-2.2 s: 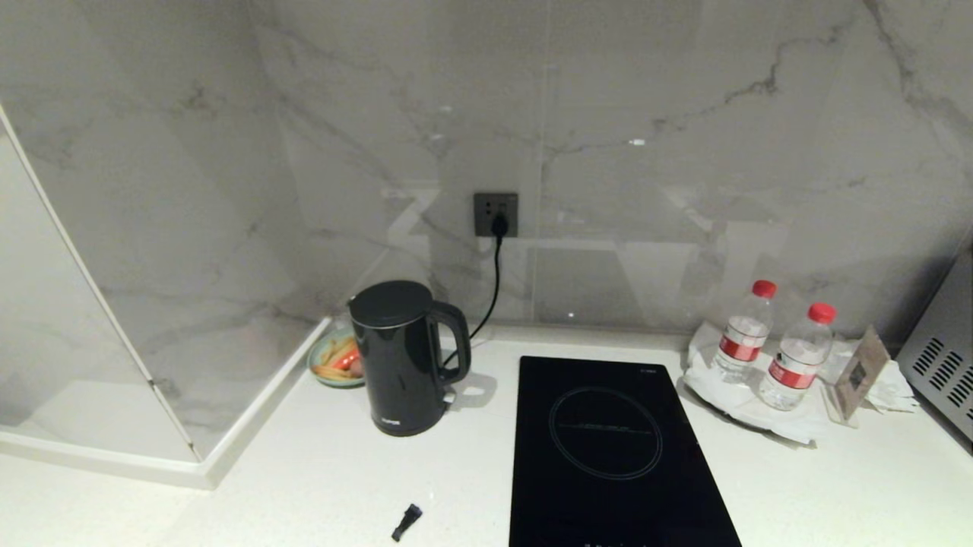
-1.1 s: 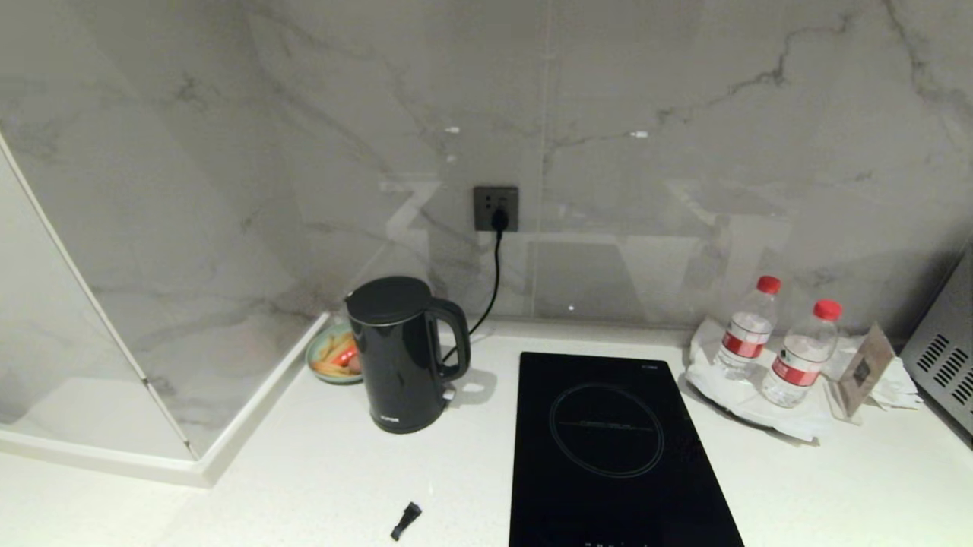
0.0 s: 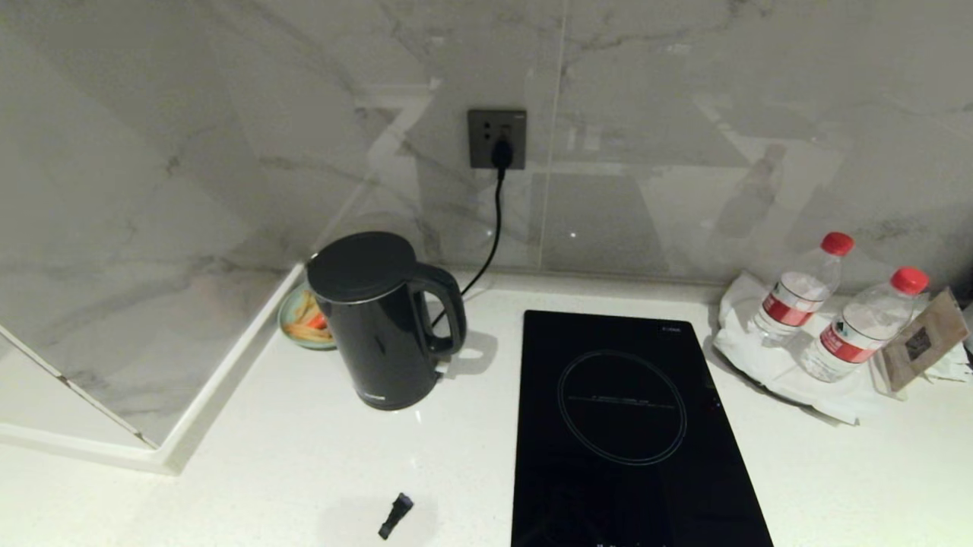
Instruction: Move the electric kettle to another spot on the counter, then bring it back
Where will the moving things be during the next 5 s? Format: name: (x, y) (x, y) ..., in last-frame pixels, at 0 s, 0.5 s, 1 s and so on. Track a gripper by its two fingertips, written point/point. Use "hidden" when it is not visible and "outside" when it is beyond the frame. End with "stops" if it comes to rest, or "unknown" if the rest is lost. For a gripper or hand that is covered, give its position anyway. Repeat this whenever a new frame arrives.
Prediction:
robot's left gripper: outside outside (21, 468)/(25, 470) (245, 377)/(248, 378) (369, 371)/(371, 372) (411, 408)/(413, 409) (457, 388)/(459, 389) (472, 391)/(475, 392) (454, 371)/(490, 383) (450, 368)/(504, 385) (450, 358)/(511, 375)

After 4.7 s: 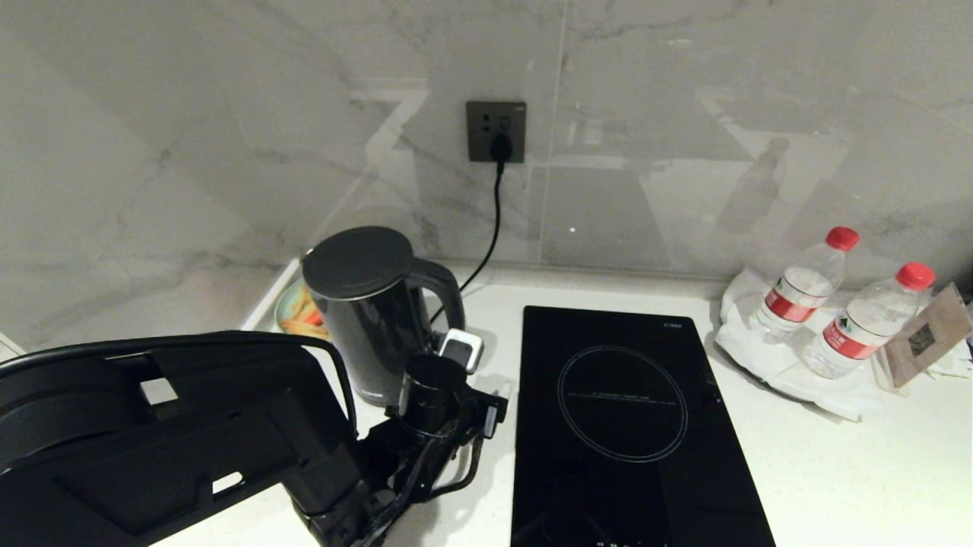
robot's left gripper: (450, 363)/(509, 381) (451, 357)/(514, 373) (450, 355)/(513, 371) (446, 357)/(508, 373) (444, 355)/(507, 371) (442, 361)/(509, 378) (444, 374)/(511, 394) (451, 382)/(516, 403) (453, 377)/(517, 396) (456, 371)/(519, 388) (450, 364)/(512, 380)

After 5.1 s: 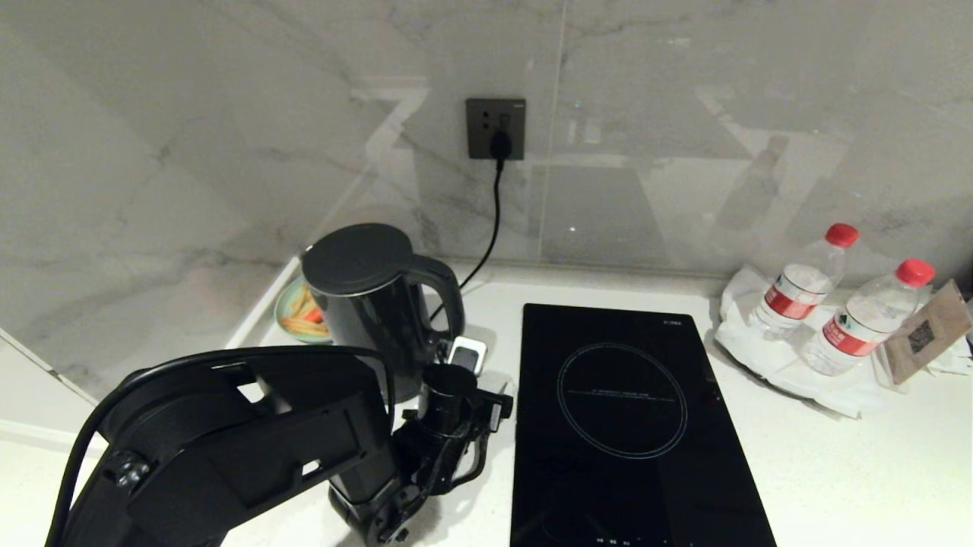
robot's left gripper: (449, 363)/(511, 379) (446, 365)/(508, 381) (435, 381)/(501, 400) (416, 350)/(490, 365) (417, 320)/(495, 333) (431, 302)/(510, 314) (431, 291)/(504, 300) (430, 276)/(502, 282) (424, 291)/(496, 299) (430, 302)/(506, 310) (446, 303)/(525, 313)

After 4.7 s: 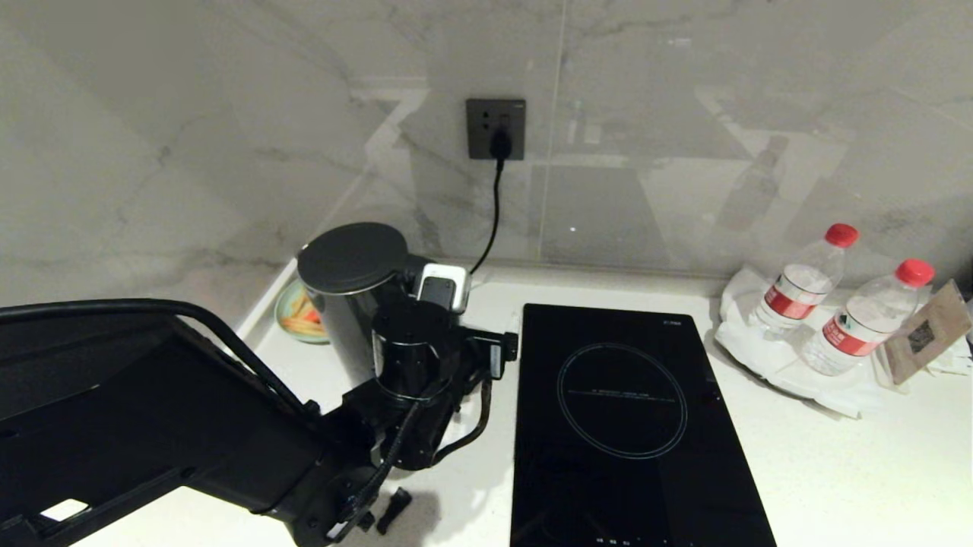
black electric kettle: (375, 313) (384, 313) (386, 313) (385, 313) (385, 312) (385, 312) (381, 309) (369, 302) (356, 292) (333, 289) (282, 320)
robot's left gripper: (439, 303)/(516, 312) (451, 301)/(529, 311) (454, 295)/(530, 305) (446, 286)/(519, 292) (440, 280)/(514, 285) (441, 278)/(509, 282) (460, 280)/(480, 282) (453, 272)/(469, 273) (431, 241)/(448, 241) (419, 239)/(436, 239) (366, 259)/(386, 260)

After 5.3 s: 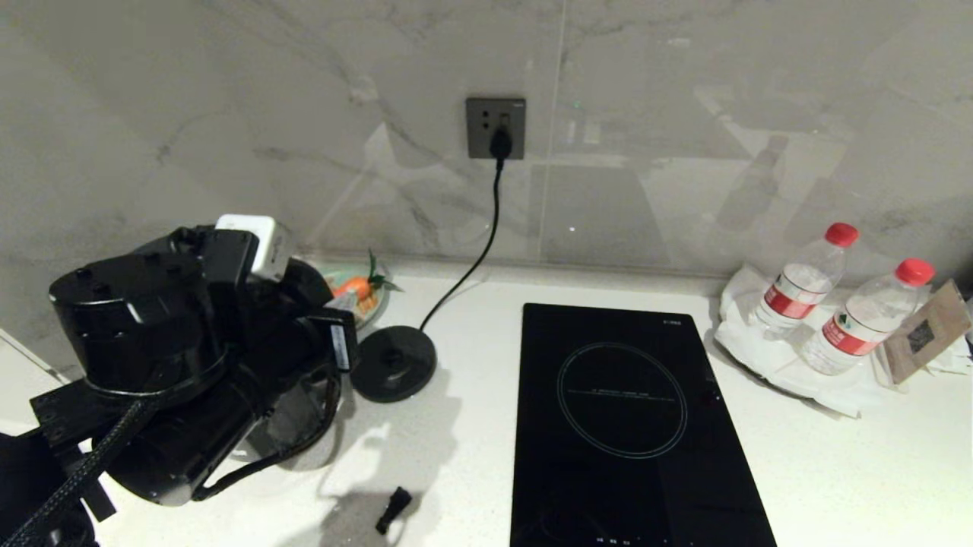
black electric kettle: (239, 349) (196, 381) (163, 408) (152, 416) (154, 418) (156, 422) (158, 426) (160, 427) (163, 429) stops
robot's left gripper: (328, 285)/(349, 287) (277, 328)/(300, 329) (238, 348)/(262, 349) (229, 358)/(253, 359) (229, 358)/(252, 359) (229, 360)/(253, 361) (231, 364)/(255, 365) stops

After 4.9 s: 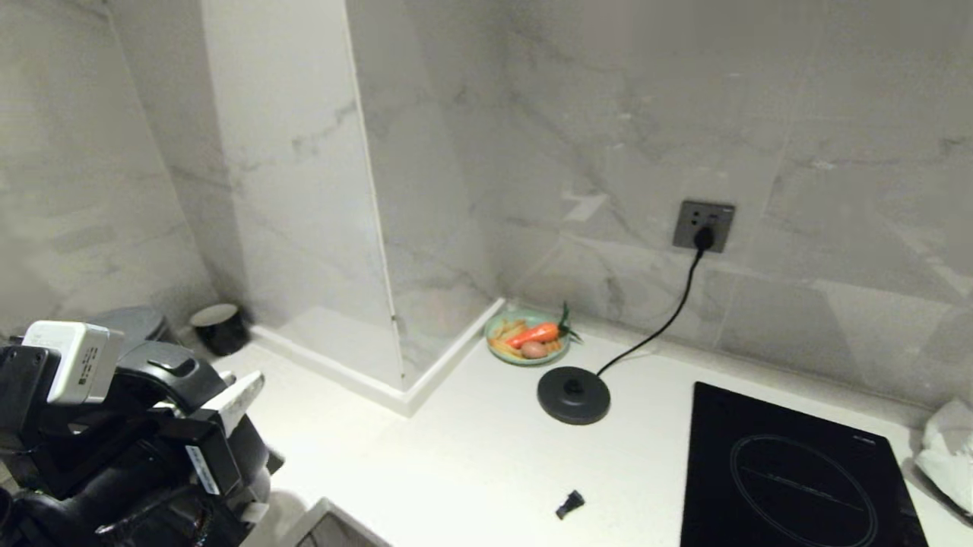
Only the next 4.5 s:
black electric kettle: (167, 432) (184, 428) (250, 400) (304, 362) (333, 362) (362, 363) (381, 364) stops
robot's left gripper: (231, 369)/(254, 370) (249, 366)/(271, 367) (303, 327)/(324, 327) (363, 277)/(381, 277) (412, 288)/(427, 289) (426, 304)/(440, 306) (433, 324)/(446, 327) (432, 333)/(444, 336) (434, 335)/(447, 338) (423, 331)/(460, 341)

